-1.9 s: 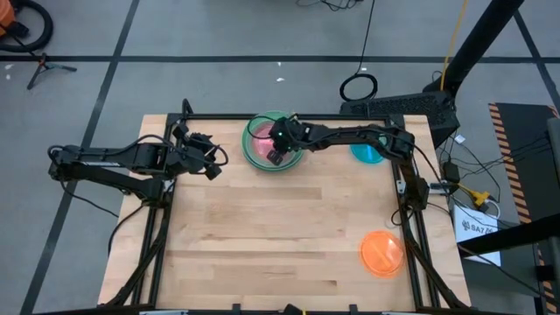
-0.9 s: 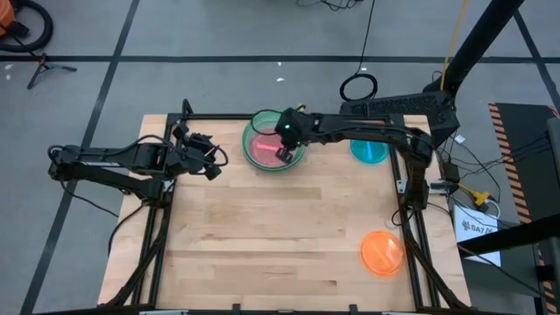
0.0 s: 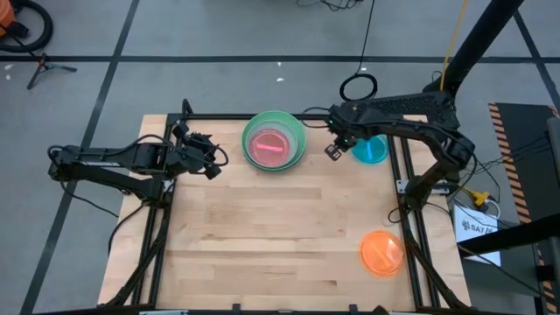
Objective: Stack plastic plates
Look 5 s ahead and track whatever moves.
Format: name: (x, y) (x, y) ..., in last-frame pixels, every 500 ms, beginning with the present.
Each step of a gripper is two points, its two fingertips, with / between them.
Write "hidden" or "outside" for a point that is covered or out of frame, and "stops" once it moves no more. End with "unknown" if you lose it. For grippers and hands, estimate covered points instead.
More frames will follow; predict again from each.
blue plastic plate: (368, 147) (368, 147) (368, 147) (364, 142) (359, 137) (354, 131) (314, 123) (287, 130) (268, 140) (269, 144) (270, 147)
robot's right gripper: (339, 145)/(340, 145) (348, 148)/(354, 145) (350, 154)/(355, 151) (350, 153)/(352, 151) (351, 152)/(351, 151) (336, 140)/(336, 140) (308, 133)/(308, 133) (282, 150)/(282, 150) (271, 158)/(271, 158) (274, 158)/(274, 156) (280, 160)/(281, 153)

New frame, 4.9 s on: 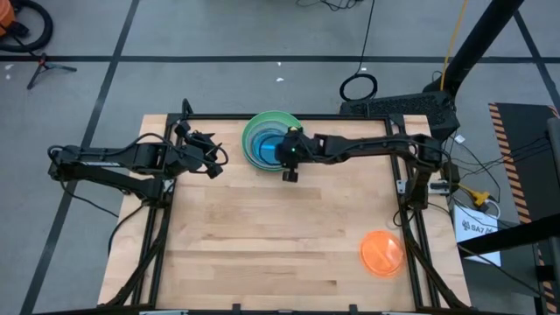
orange plastic plate: (382, 253) (382, 253) (382, 253) (382, 253) (382, 253) (382, 253) (379, 250) (370, 242) (362, 234) (327, 176) (281, 141)
robot's right gripper: (277, 158)/(277, 152) (288, 171)/(290, 165) (313, 231)/(315, 227) (327, 257)/(331, 253) (358, 260)/(363, 257) (358, 253)/(363, 251) (356, 254)/(362, 252) (357, 254)/(358, 253) (349, 244)/(349, 244) (326, 191)/(326, 191) (282, 153)/(282, 153)

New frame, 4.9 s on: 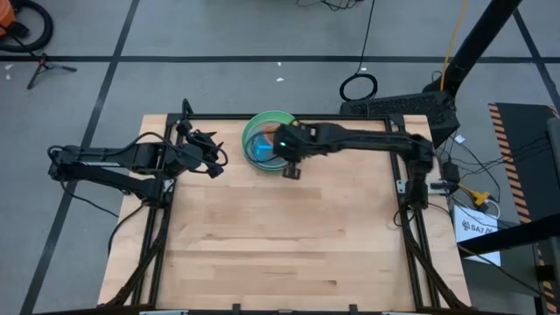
orange plastic plate: (282, 141) (275, 142) (274, 143) stops
robot's left gripper: (217, 133)/(223, 141) (214, 134)/(221, 143) (210, 144)/(215, 153) (198, 143)/(204, 151) (199, 144)/(205, 152) (212, 155)/(216, 164) (210, 161)/(212, 169) (217, 177)/(218, 186) stops
robot's right gripper: (286, 154)/(286, 154) (278, 156)/(278, 155) (278, 168)/(277, 161) (271, 145)/(273, 140) (263, 146)/(264, 144) (272, 160)/(272, 159) (318, 165)/(318, 165) (345, 176)/(345, 176) (349, 193)/(349, 193) stops

